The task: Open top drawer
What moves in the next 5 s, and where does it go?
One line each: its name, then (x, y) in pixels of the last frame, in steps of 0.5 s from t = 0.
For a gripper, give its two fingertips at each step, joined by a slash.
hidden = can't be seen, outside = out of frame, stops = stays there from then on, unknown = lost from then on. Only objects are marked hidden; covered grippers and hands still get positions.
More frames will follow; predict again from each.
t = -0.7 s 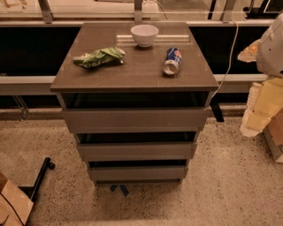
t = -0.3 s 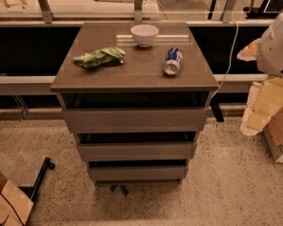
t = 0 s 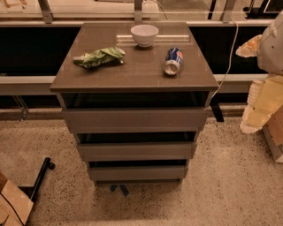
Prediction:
robot gripper: (236, 53)/(246, 130) (217, 54)/(228, 124) (207, 56)/(220, 124) (201, 63)/(216, 131) (185, 88)/(199, 151) (183, 92)/(196, 153) (178, 96)/(188, 153) (174, 100)/(181, 151) (173, 100)/(180, 146) (173, 100)/(179, 141) (173, 101)/(179, 139)

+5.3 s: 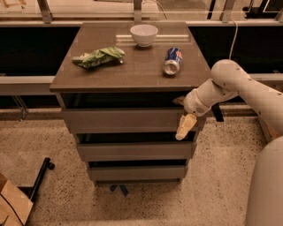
grey top drawer: (135, 112) (135, 114) (135, 118) (135, 122) (135, 123) (135, 123) (135, 126) (135, 127) (135, 132) (135, 136) (135, 138)
robot gripper: (173, 102)/(178, 138) (173, 107)/(174, 139) (172, 115)/(172, 132) (170, 123)/(173, 135) (170, 124)/(172, 136) (173, 121)/(176, 148) (187, 127)/(190, 170) (190, 129)/(190, 174) (190, 139)/(188, 168) (188, 147)/(188, 162) (187, 150)/(188, 169)

